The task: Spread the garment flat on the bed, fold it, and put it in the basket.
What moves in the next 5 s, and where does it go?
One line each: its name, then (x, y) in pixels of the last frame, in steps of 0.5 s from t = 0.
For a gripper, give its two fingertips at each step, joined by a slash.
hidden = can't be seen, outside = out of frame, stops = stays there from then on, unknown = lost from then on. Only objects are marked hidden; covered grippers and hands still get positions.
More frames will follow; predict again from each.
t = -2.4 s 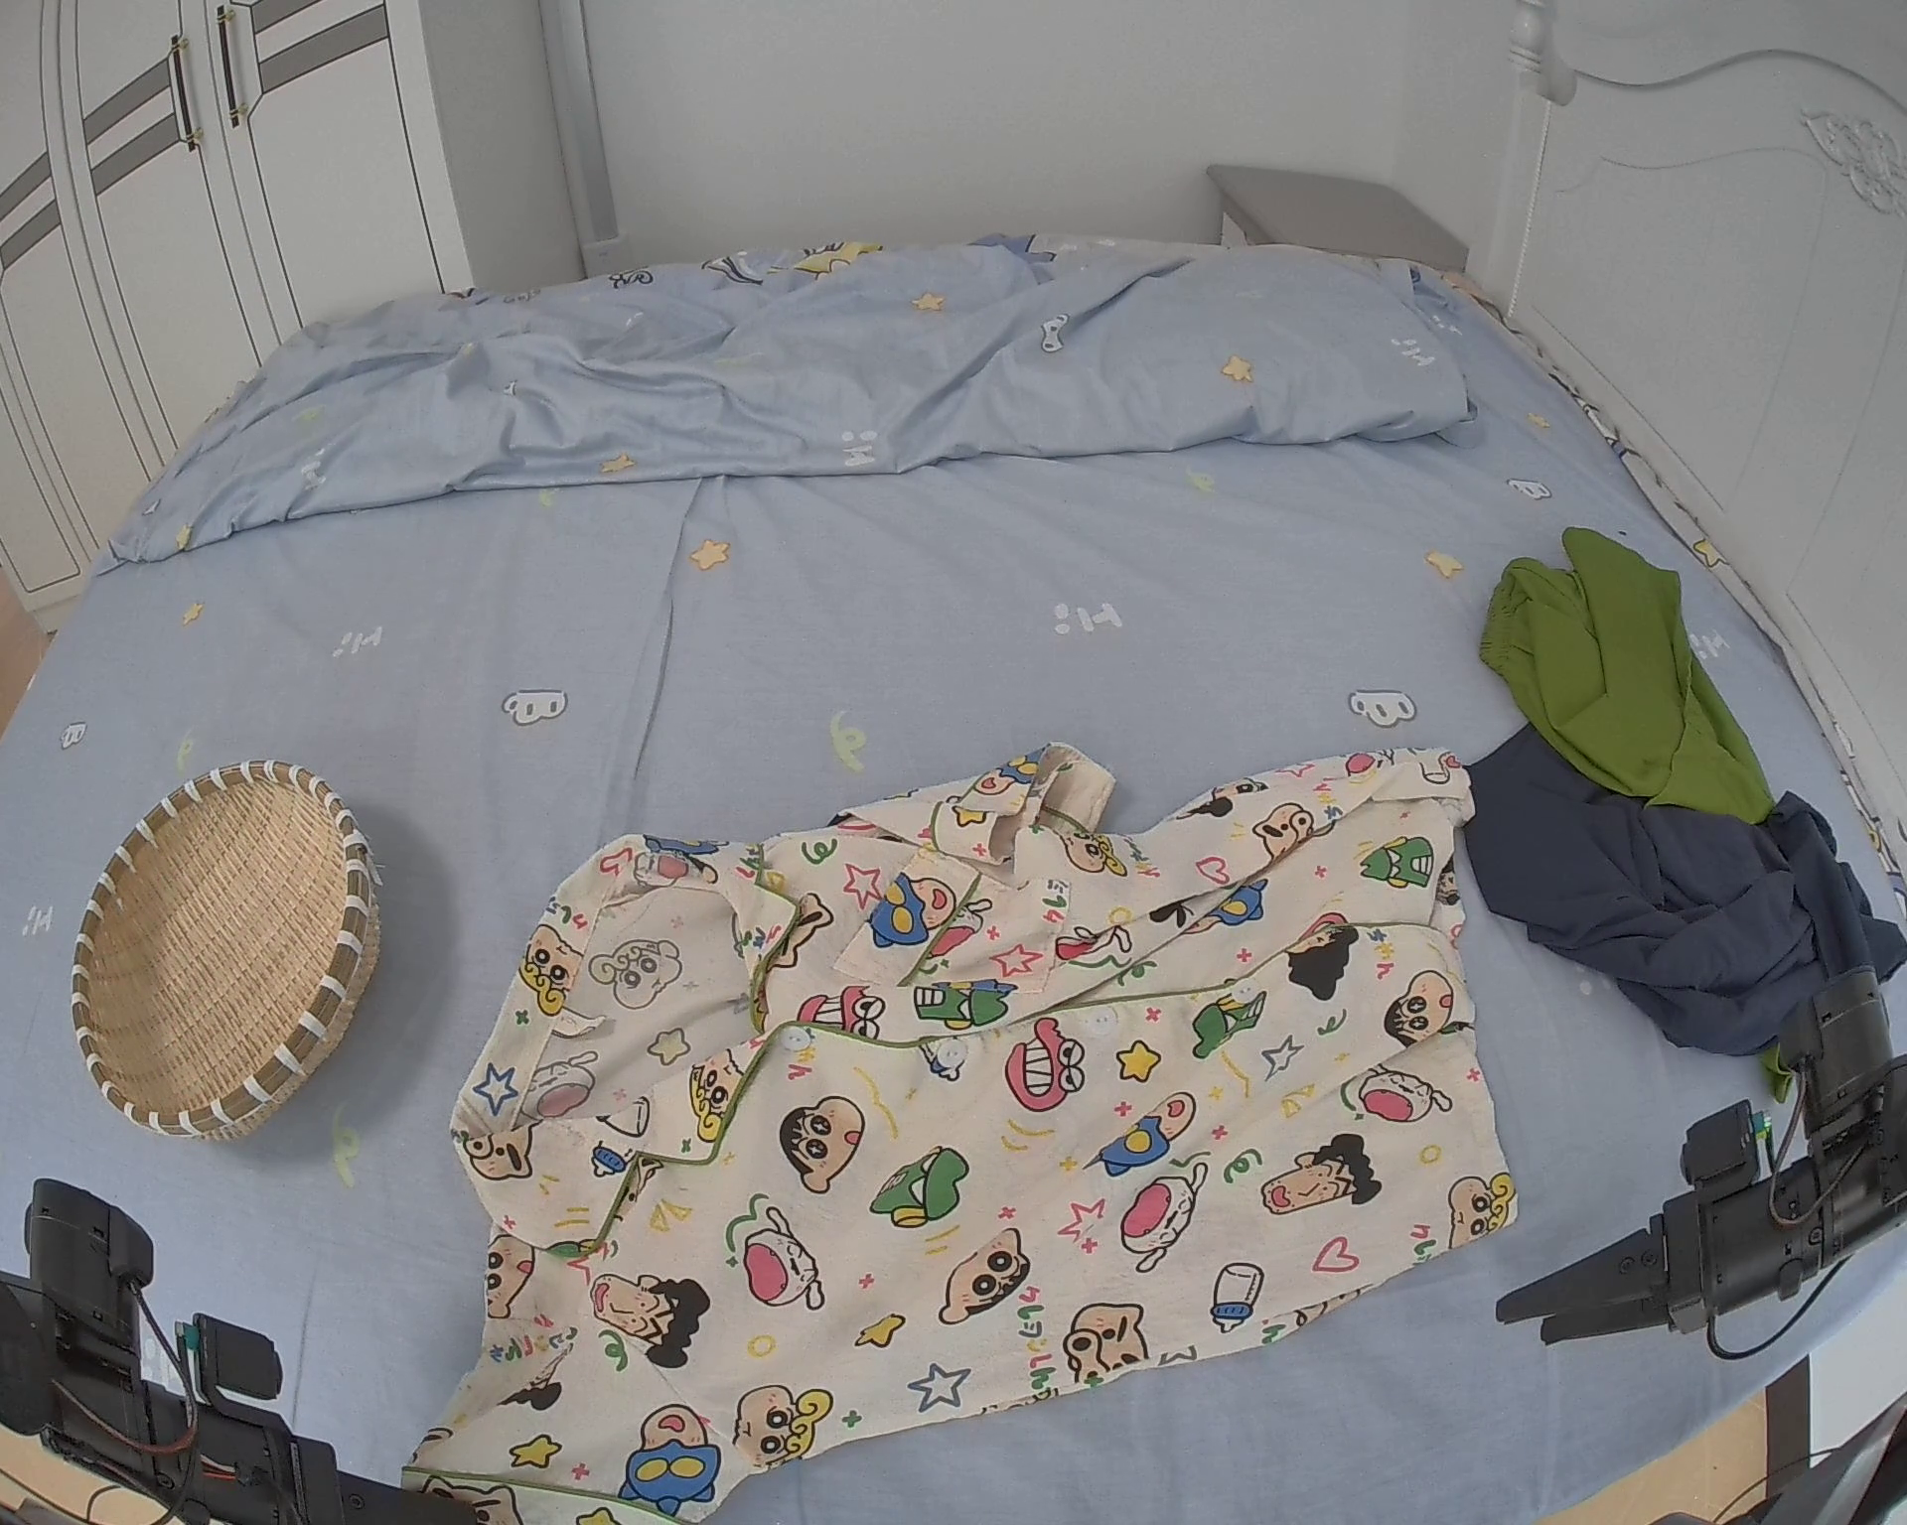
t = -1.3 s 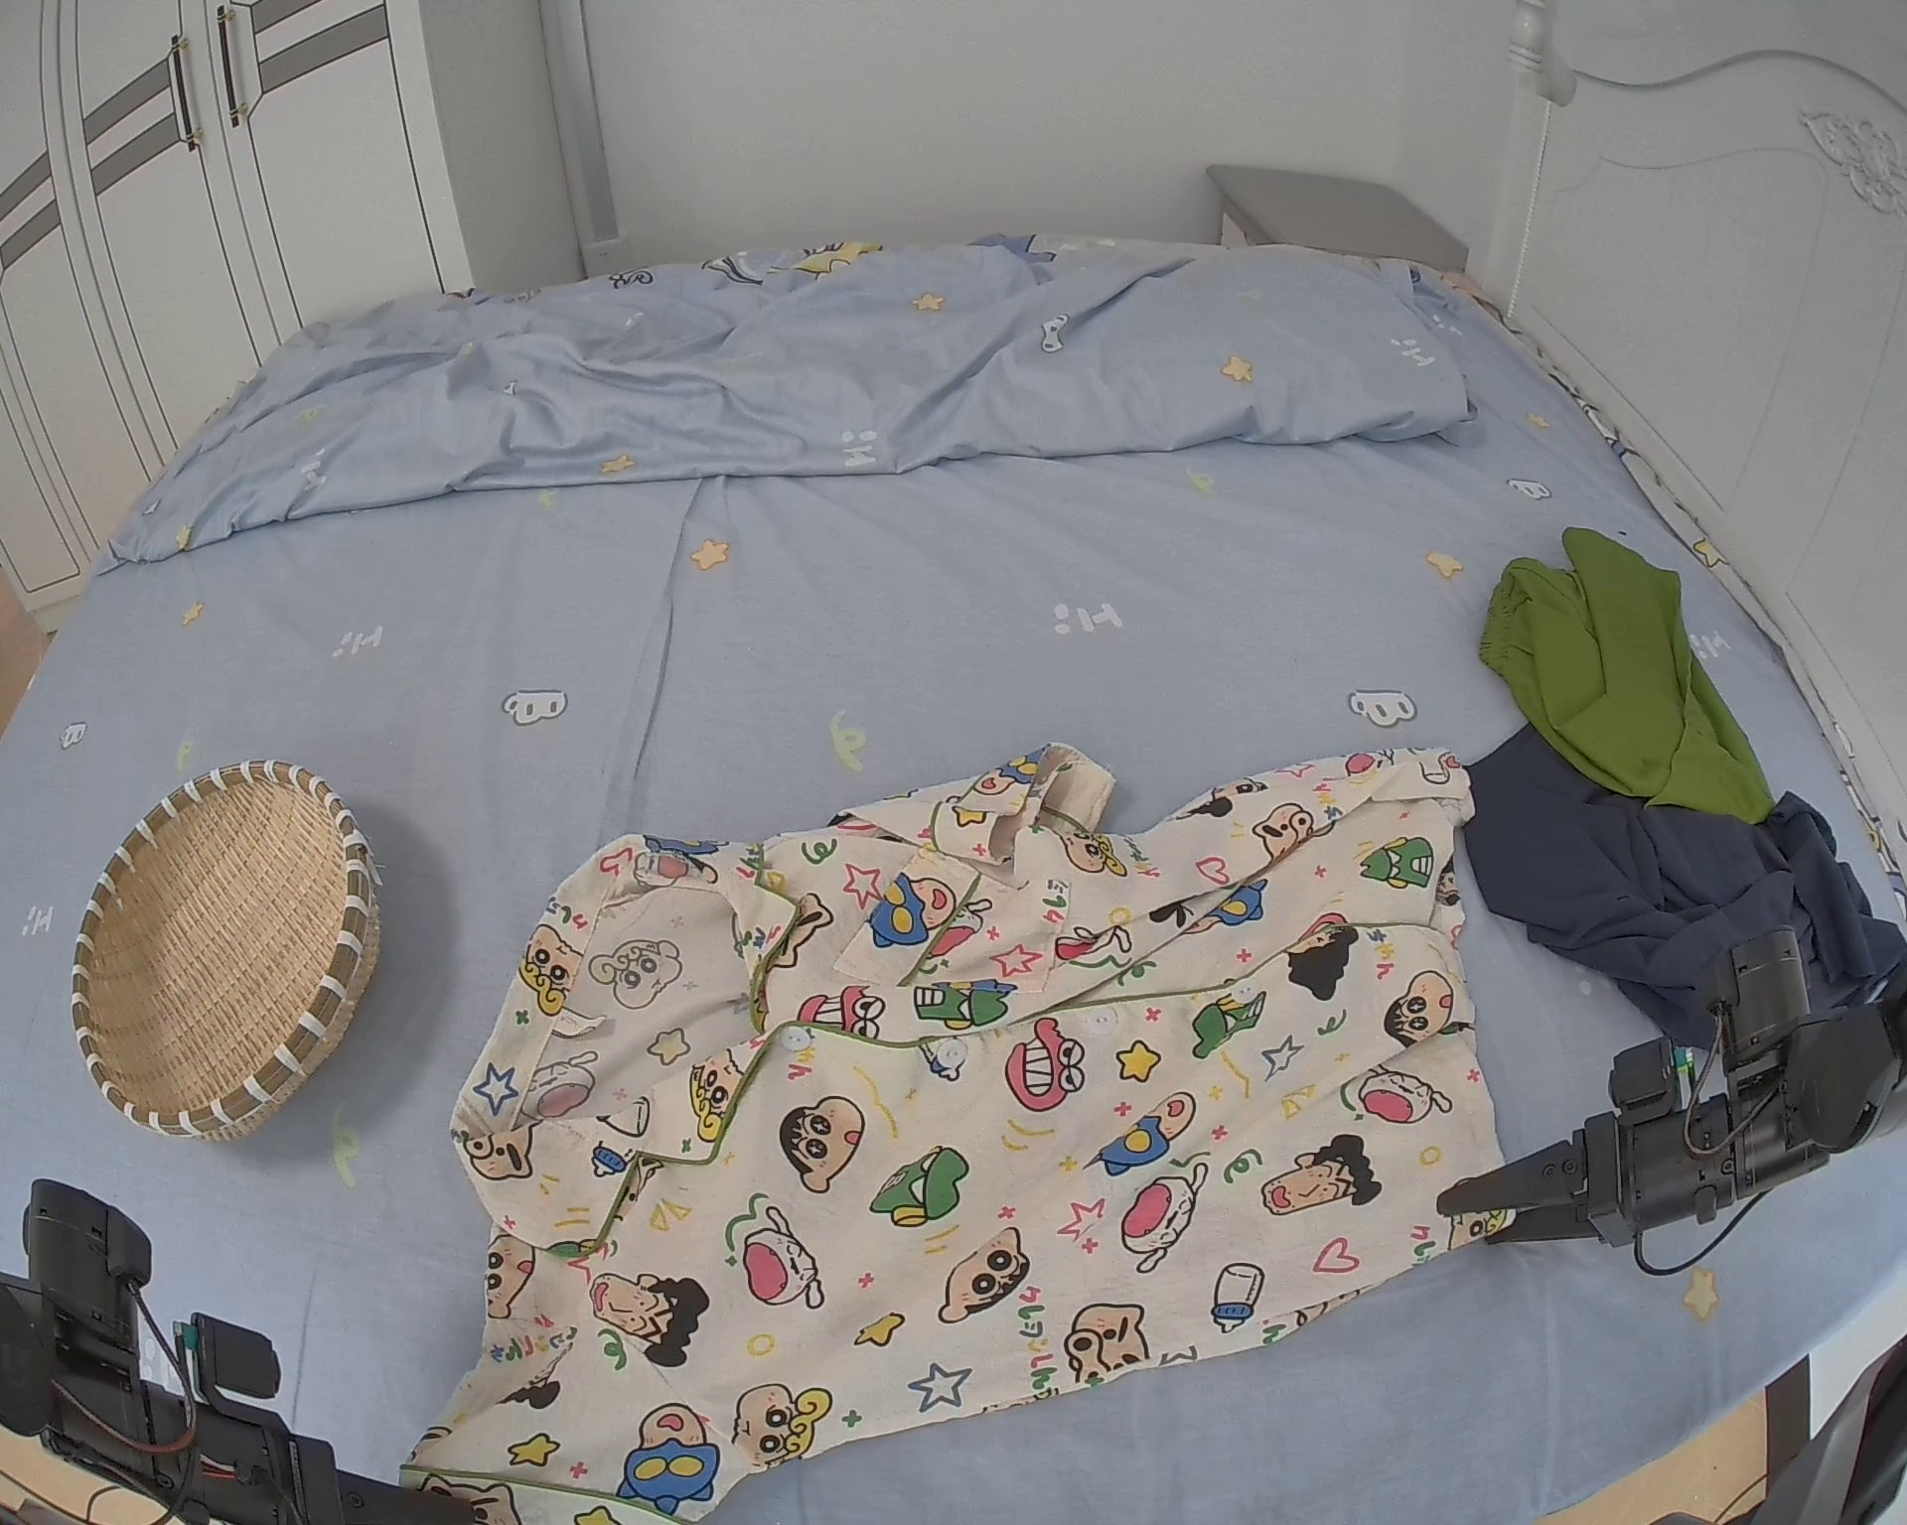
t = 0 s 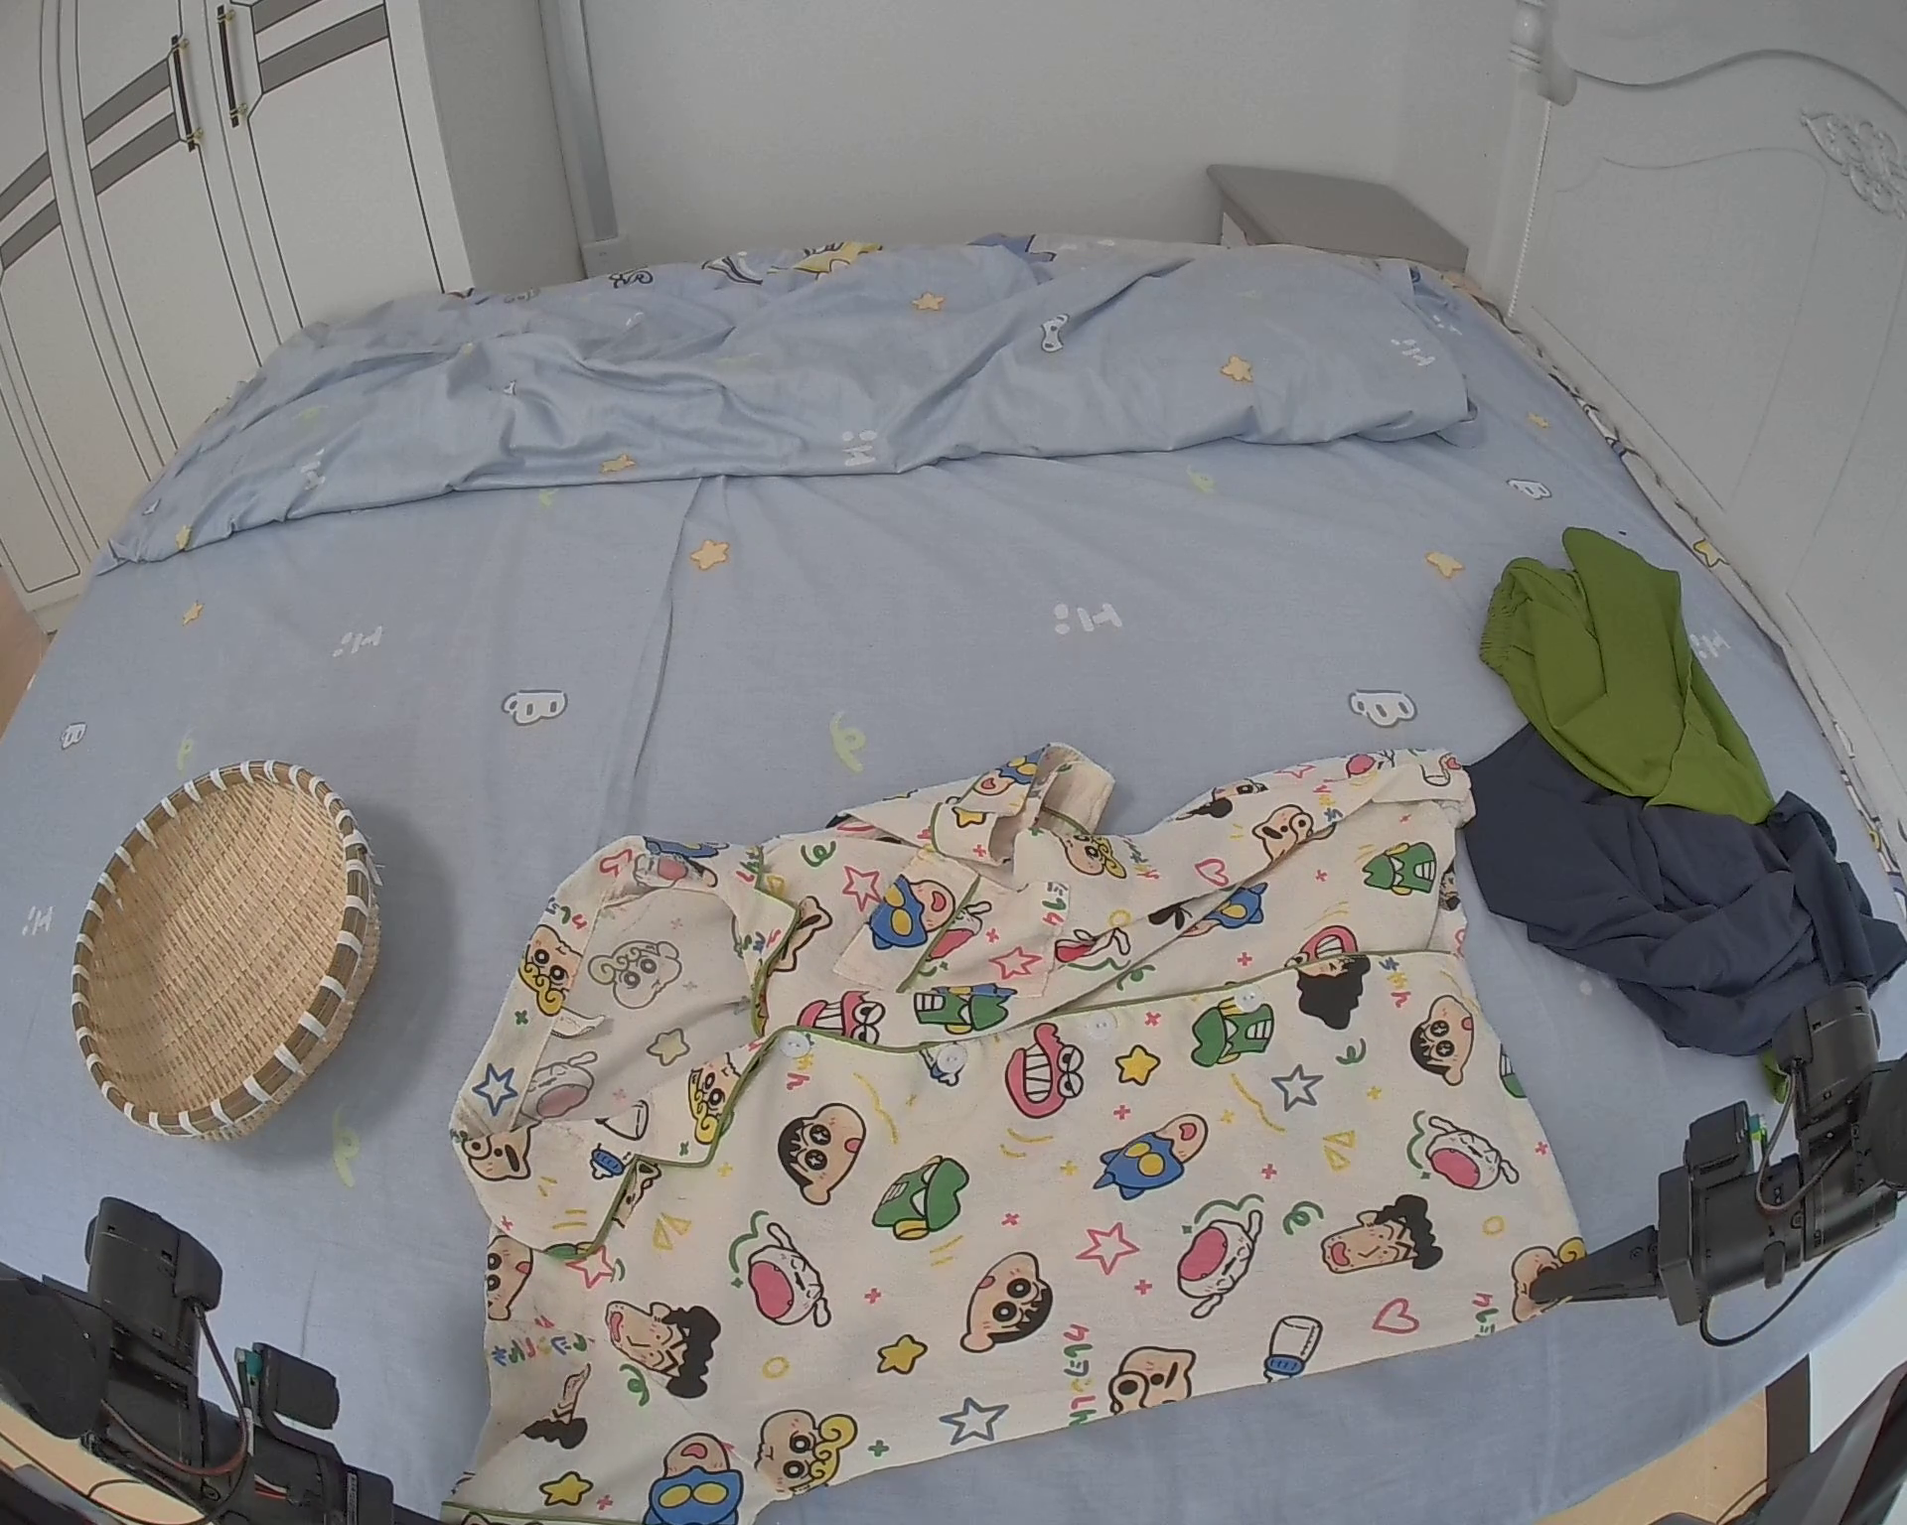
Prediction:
cream cartoon-print pajama shirt: (977, 1138) (985, 1155) (992, 1172) (991, 1176) (984, 1171) (980, 1168) (981, 1172) (986, 1195) (990, 1218) stops
robot's left gripper: outside outside outside outside outside outside (452, 1500)/outside (462, 1474)/(556, 1512) (430, 1426)/(520, 1461) (413, 1104)/(484, 1137) (526, 1041)/(613, 1082)
robot's right gripper: (1526, 1290)/(1528, 1293) (1563, 1328)/(1566, 1331) (1562, 1353)/(1565, 1355) (1561, 1357)/(1565, 1359) (1531, 1340)/(1583, 1379) (1532, 1334)/(1585, 1372) (1529, 1334)/(1580, 1367) (1530, 1332)/(1578, 1366) (1593, 1239)/(1639, 1252) (1641, 970)/(1684, 977) (1588, 971)/(1648, 977)

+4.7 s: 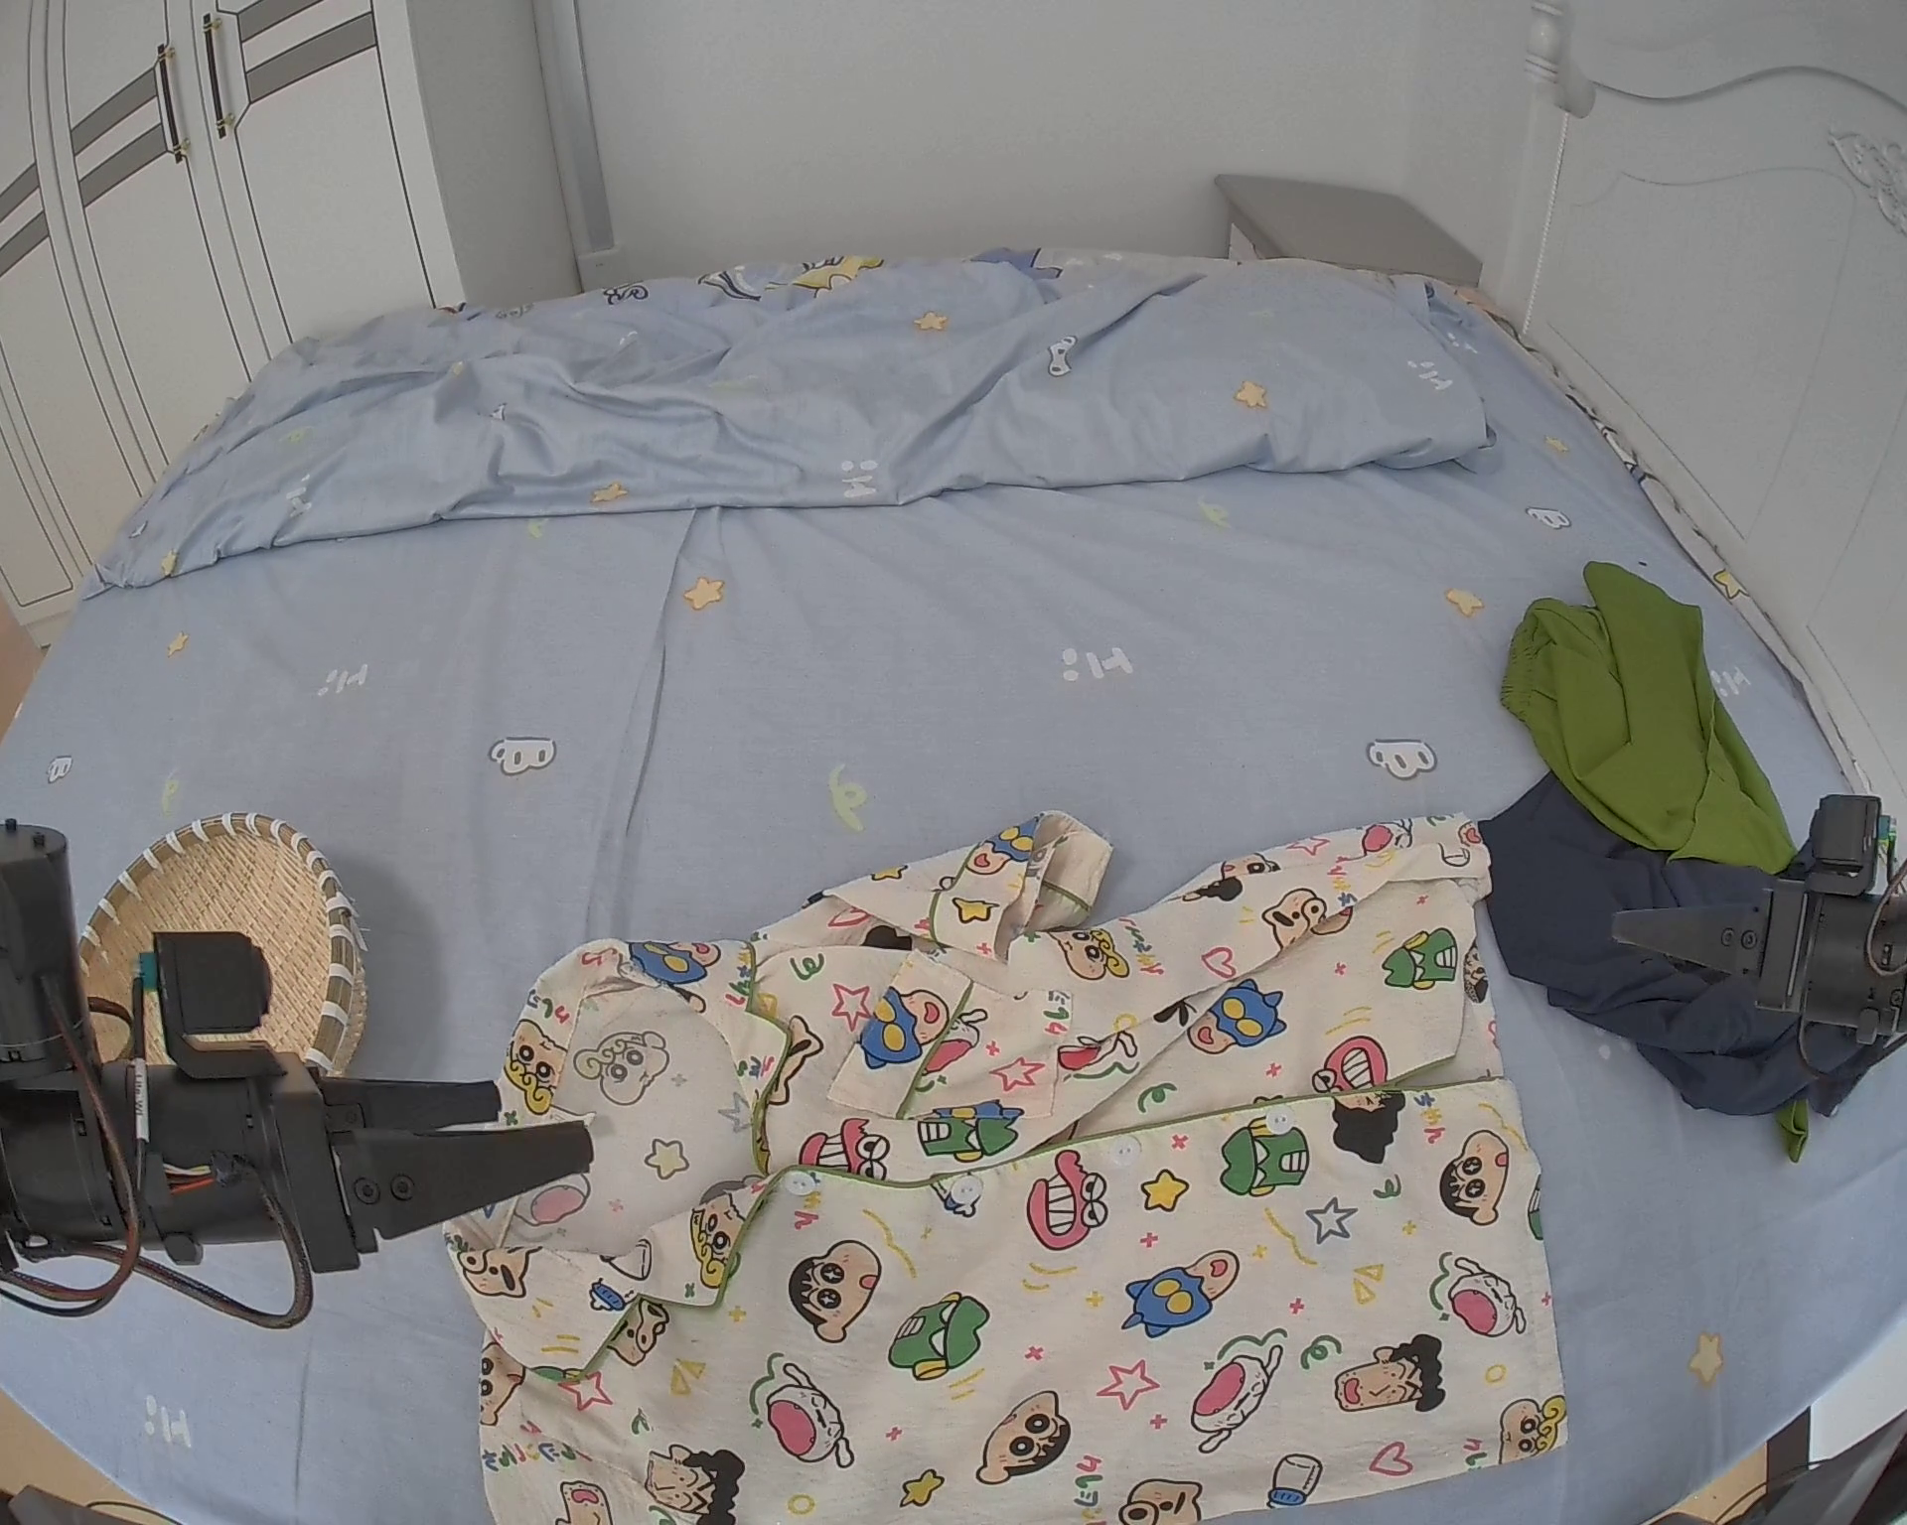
robot's left gripper: (487, 1087)/(568, 1134) (573, 876)/(667, 885) (762, 641)/(867, 619) (928, 740)/(1037, 763) (932, 751)/(1050, 781) (957, 781)/(1073, 812) (961, 797)/(1069, 827) (990, 804)/(996, 806) (824, 697)/(830, 696) (769, 729)/(873, 709) (705, 618)/(819, 590)
robot's right gripper: (1610, 930)/(1660, 941) (1585, 951)/(1646, 954) (1538, 915)/(1601, 907) (1517, 947)/(1579, 926) (1516, 945)/(1578, 924) (1513, 952)/(1576, 928) (1511, 956)/(1573, 932) stops

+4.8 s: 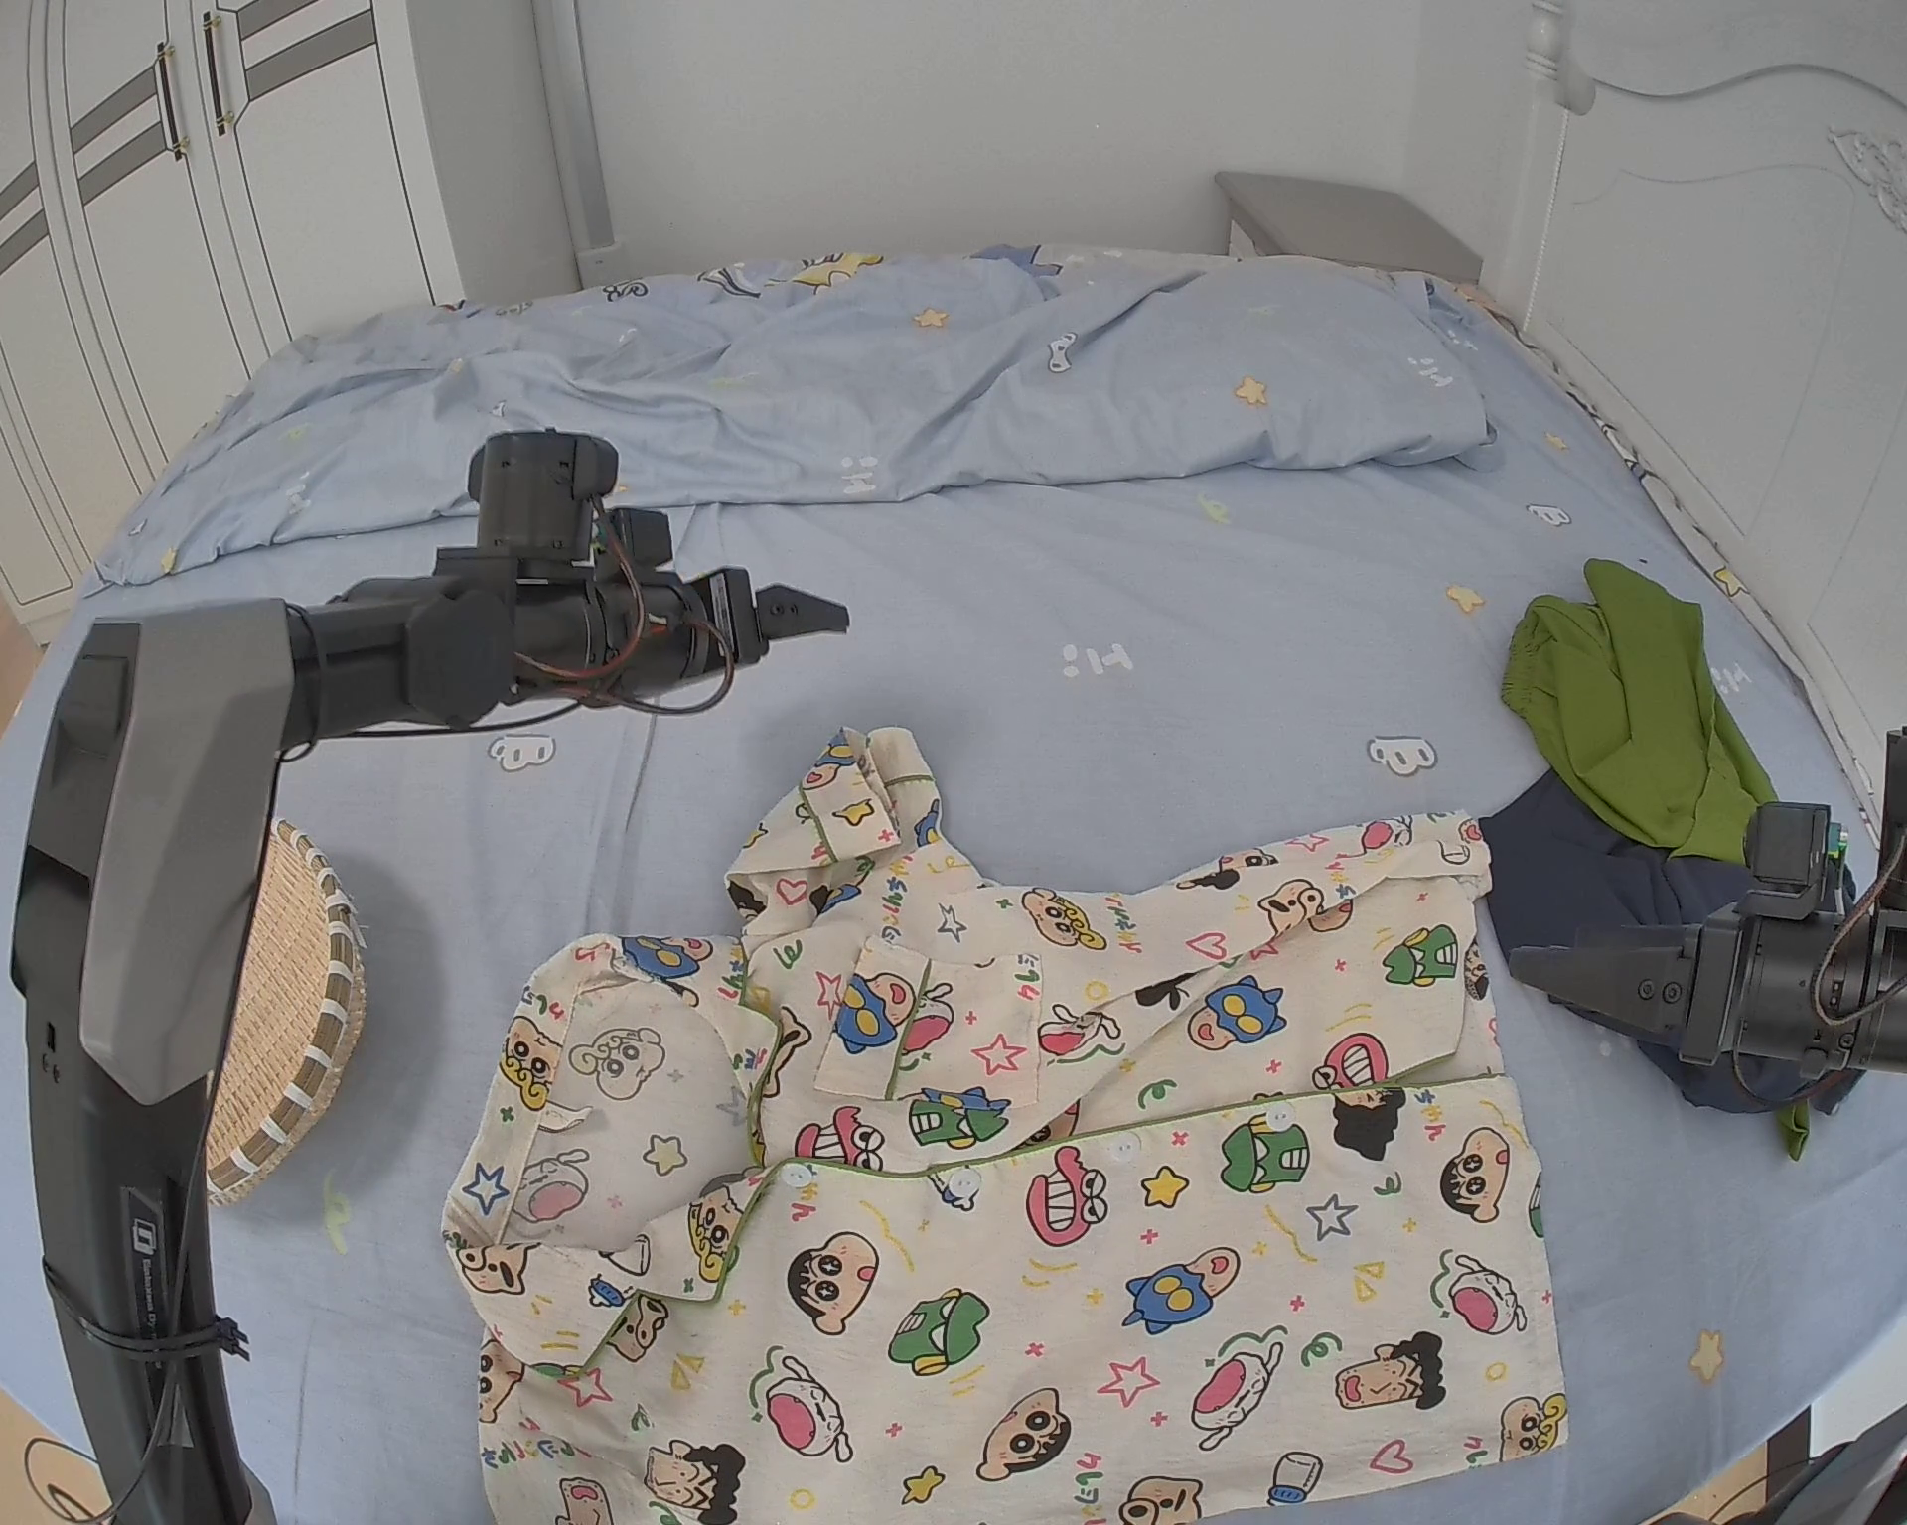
robot's left gripper: (723, 651)/(833, 616) (711, 707)/(828, 729) (811, 752)/(934, 814) (810, 780)/(934, 850) (825, 789)/(948, 857) (813, 788)/(930, 851) (852, 802)/(859, 806) (753, 736)/(760, 737) (668, 684)/(674, 682) (666, 855)/(672, 853) (658, 845)/(665, 843)
robot's right gripper: (1505, 968)/(1568, 942) (1505, 970)/(1568, 944) (1505, 973)/(1568, 946) (1499, 979)/(1562, 950) (1499, 979)/(1561, 949) (1499, 978)/(1561, 949) (1497, 981)/(1559, 952) (1495, 985)/(1557, 955) (1456, 817)/(1523, 806) (1396, 780)/(1470, 782) (1417, 779)/(1486, 775)

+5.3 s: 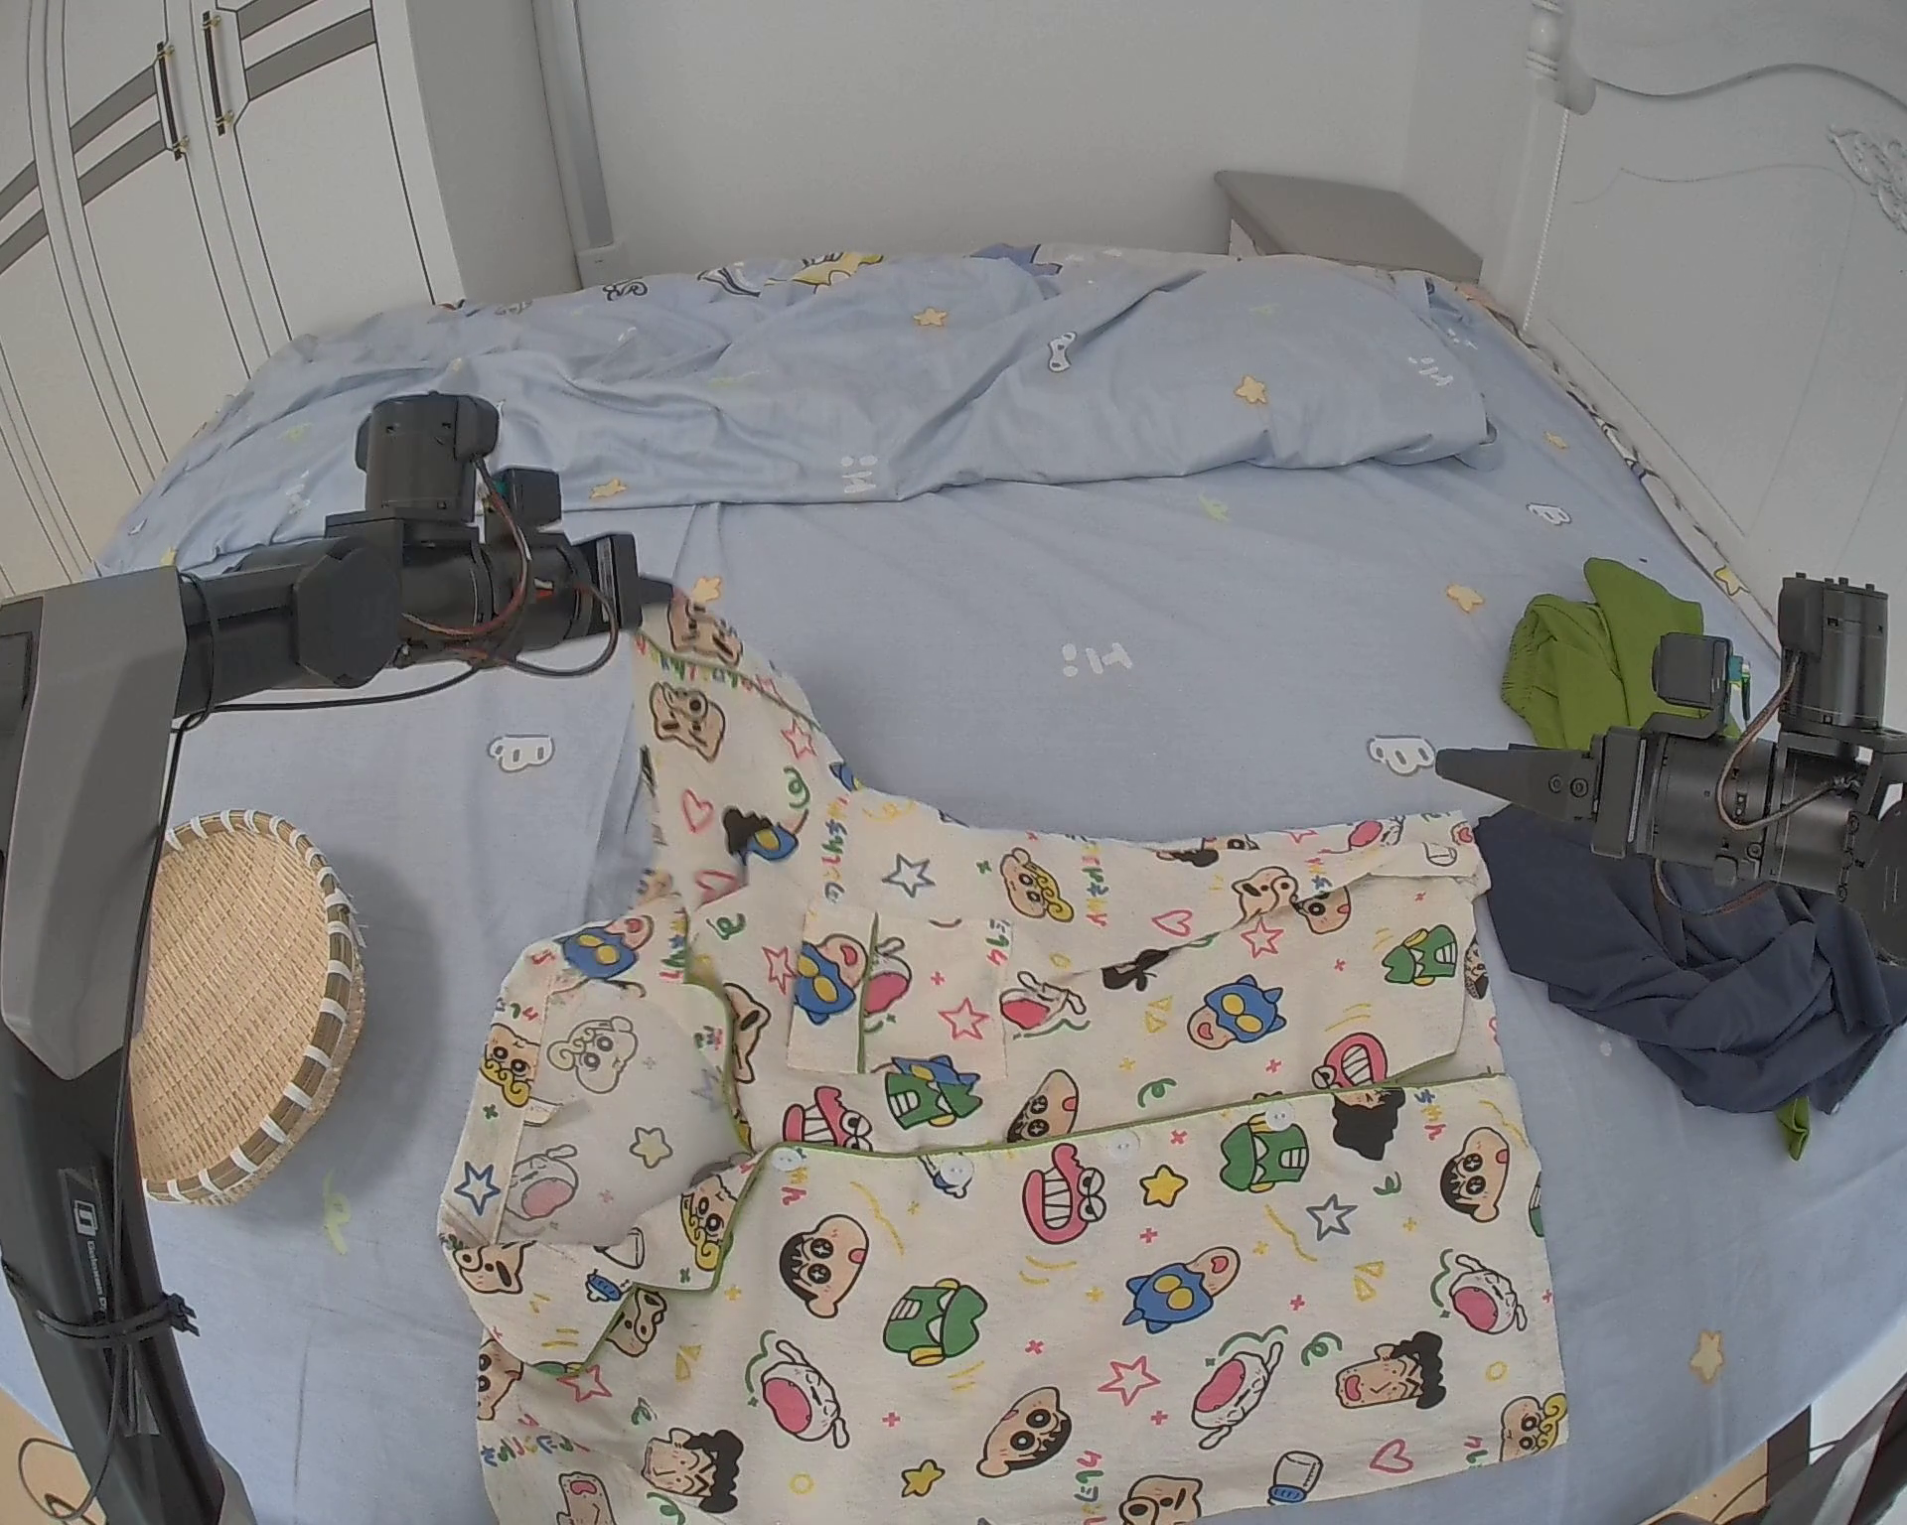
cream cartoon-print pajama shirt: (965, 1179) (953, 1162) (958, 1166) (959, 1168) (959, 1168) (961, 1160) (964, 1142) stops
robot's left gripper: (653, 592)/(660, 590) (672, 515)/(678, 513) (652, 565)/(658, 563) (649, 568)/(656, 566) (647, 565)/(653, 564) (647, 564)/(653, 562) (641, 556)/(647, 554) (627, 545)/(633, 543) (615, 545)/(622, 543) stops
robot's right gripper: (1432, 769)/(1498, 763) (1444, 764)/(1509, 756) (1413, 758)/(1491, 763) (1399, 784)/(1480, 806) (1370, 828)/(1451, 849) (1386, 820)/(1404, 824) (1412, 770)/(1417, 771) (1394, 752)/(1456, 781) (1421, 748)/(1498, 792) (1429, 885)/(1490, 927) (1404, 836)/(1463, 875)

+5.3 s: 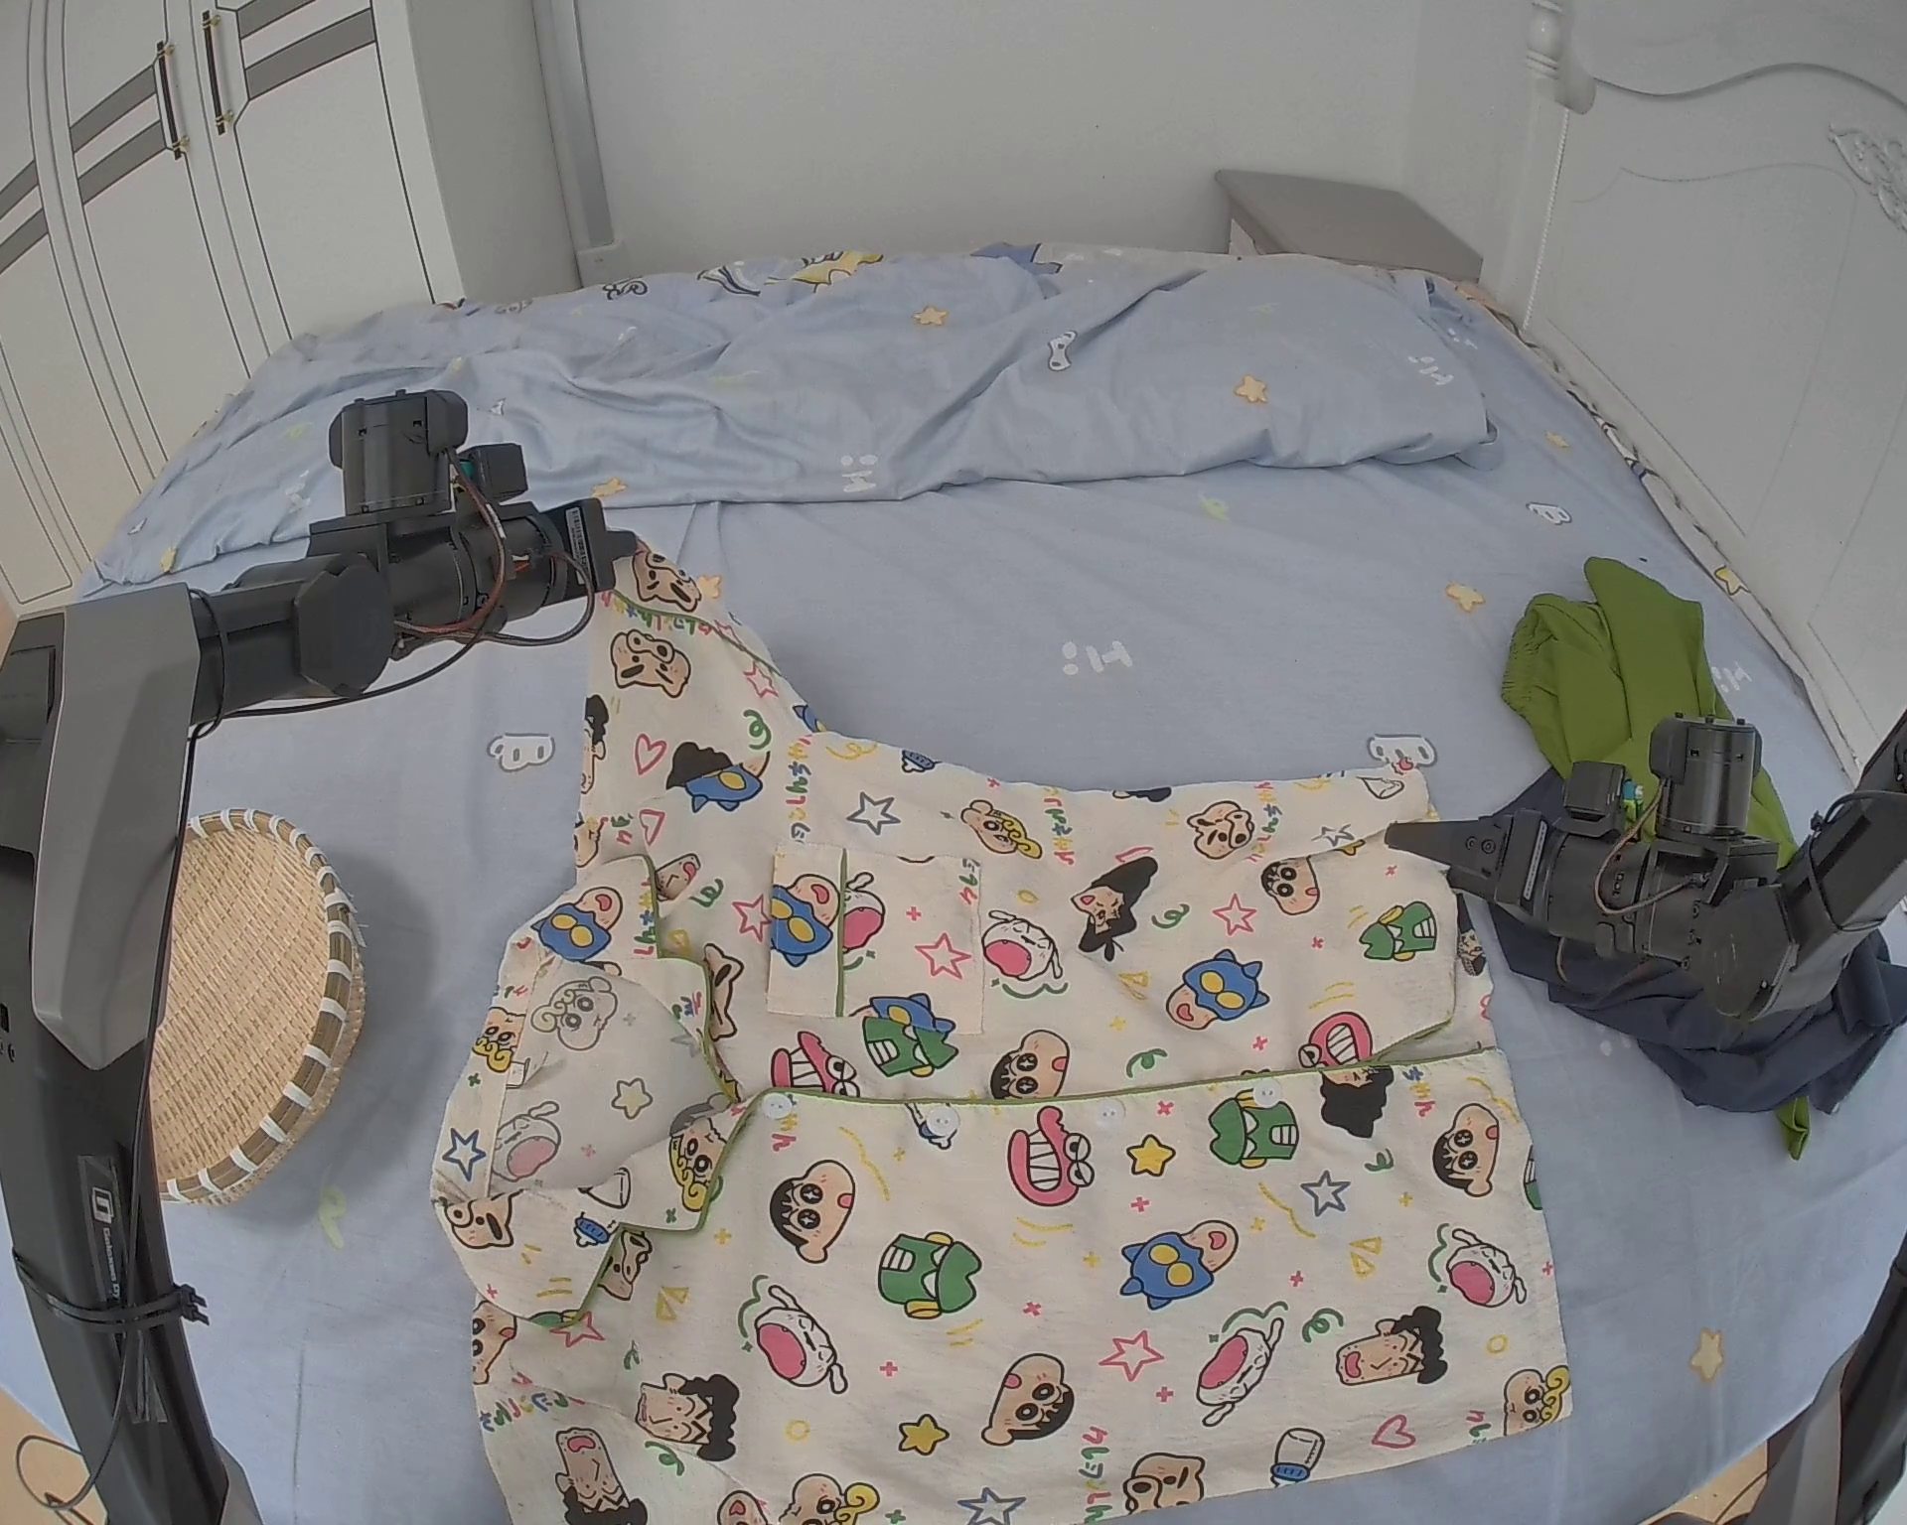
robot's right gripper: (1379, 841)/(1439, 878) (1361, 834)/(1412, 880) (1391, 831)/(1425, 888) (1390, 840)/(1427, 894) (1389, 868)/(1415, 902) (1422, 892)/(1424, 894) (1448, 906)/(1450, 910) (1467, 898)/(1471, 905) (1428, 898)/(1466, 959) (1429, 923)/(1467, 975) (1409, 958)/(1448, 1010)

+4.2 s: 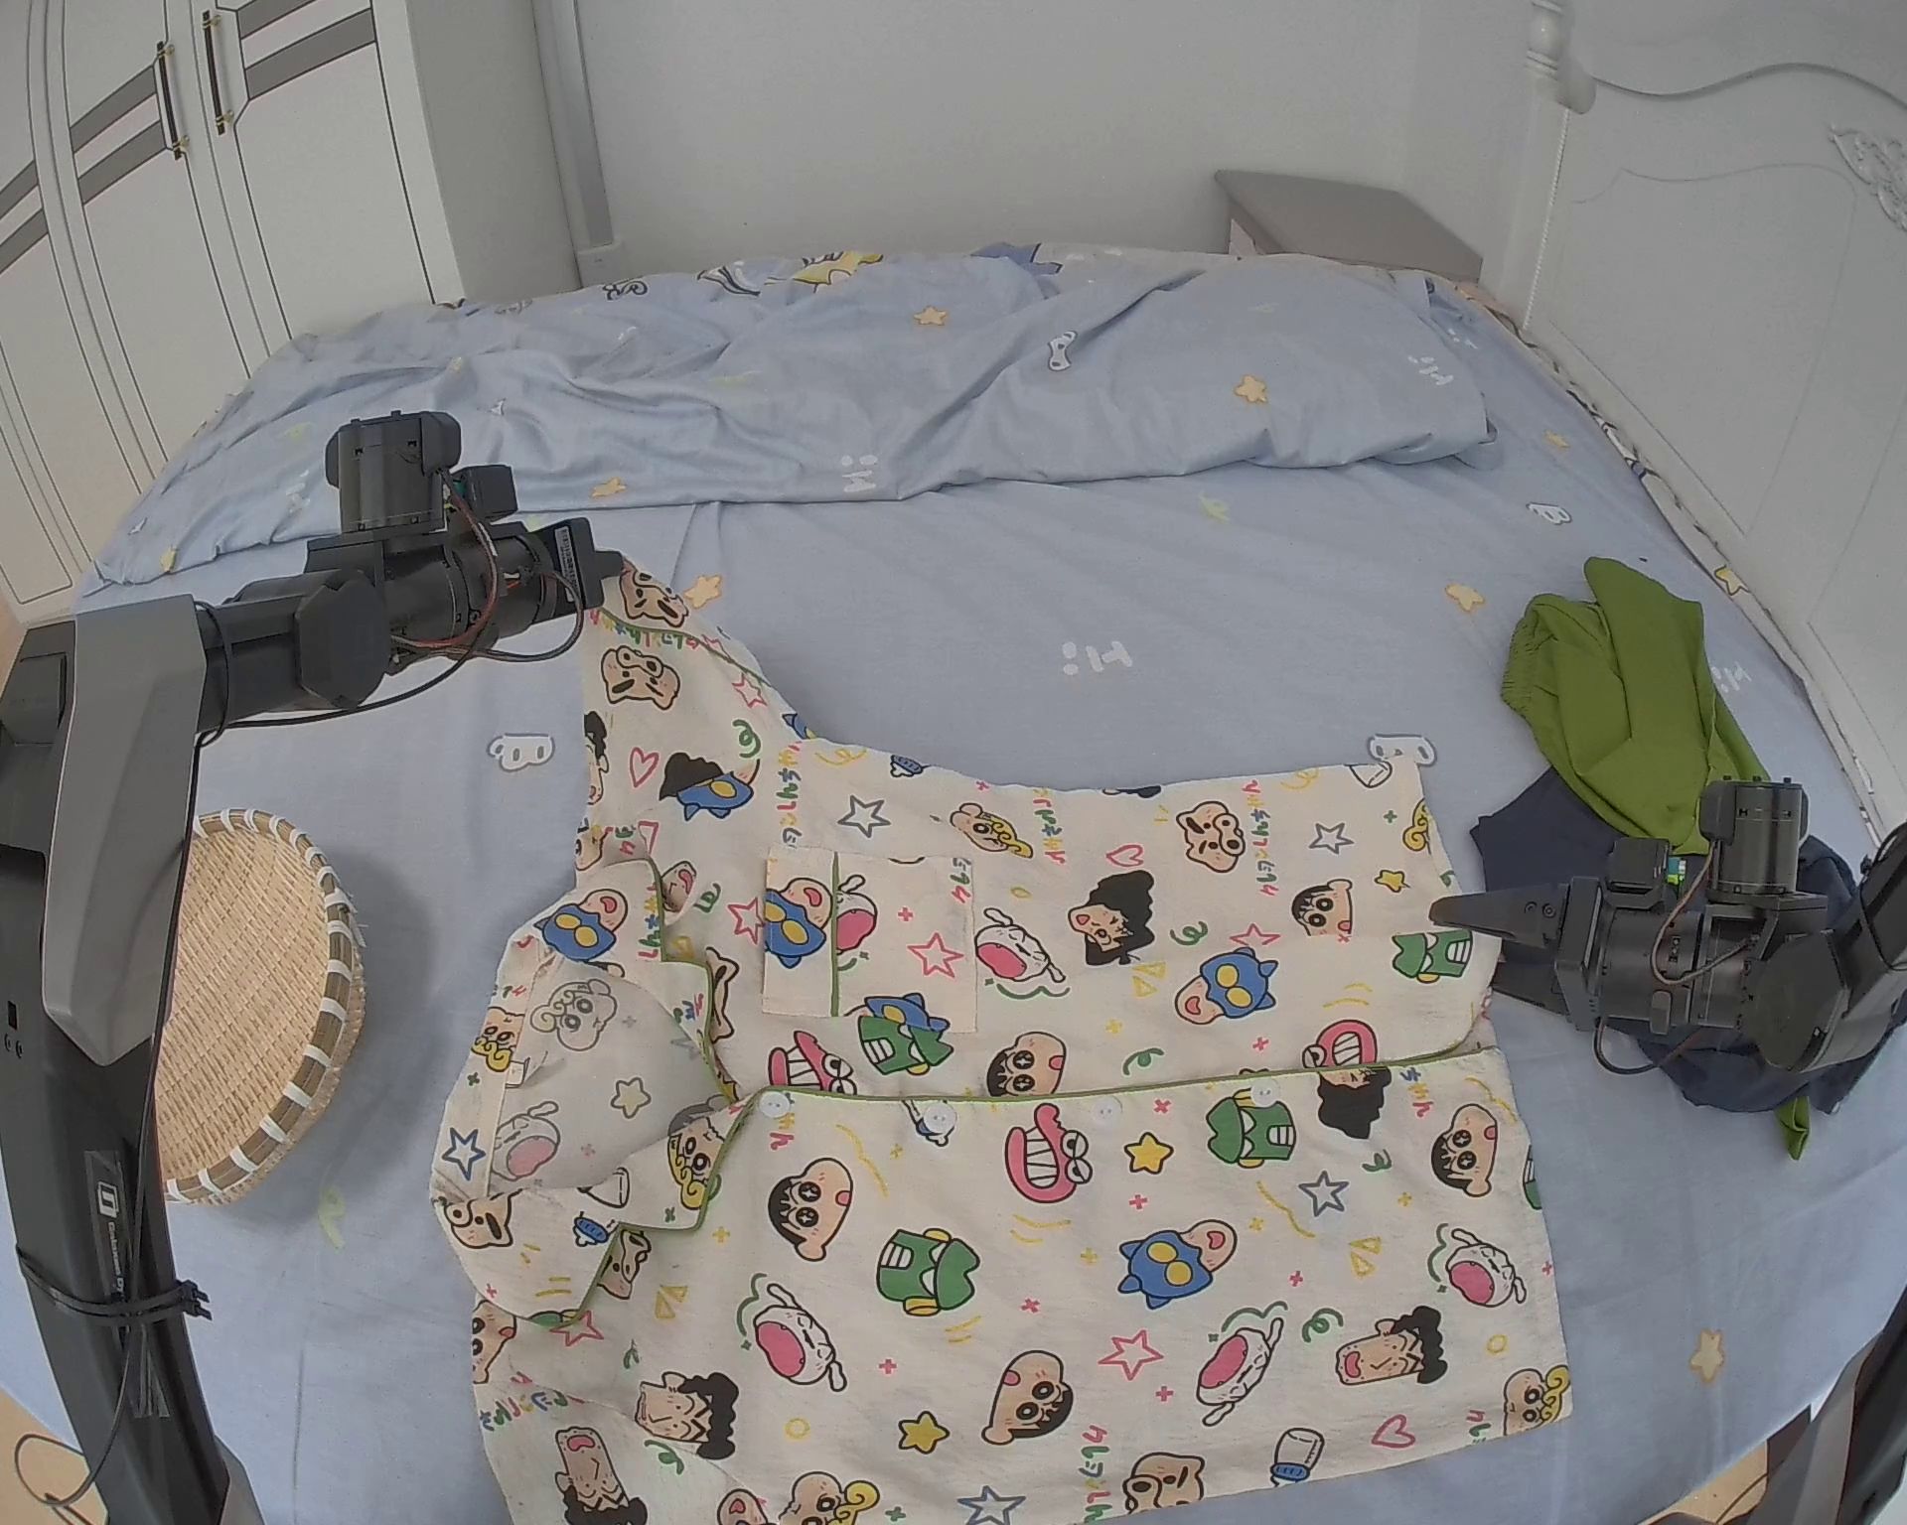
robot's left gripper: (603, 563)/(608, 561) (601, 562)/(607, 561) (591, 562)/(597, 560) (591, 561)/(597, 559) (592, 561)/(598, 559) (593, 560)/(599, 559) (591, 560)/(597, 559) (590, 561)/(596, 559) (590, 562)/(596, 560) (591, 567)/(597, 565) (593, 606)/(599, 604)
robot's right gripper: (1424, 918)/(1463, 976) (1429, 925)/(1467, 977) (1416, 972)/(1456, 1023) (1496, 931)/(1530, 990) (1482, 756)/(1516, 817) (1393, 683)/(1438, 748) (1315, 719)/(1387, 766) (1319, 728)/(1392, 775) (1323, 750)/(1391, 795) (1373, 762)/(1377, 765) (1400, 749)/(1404, 752)

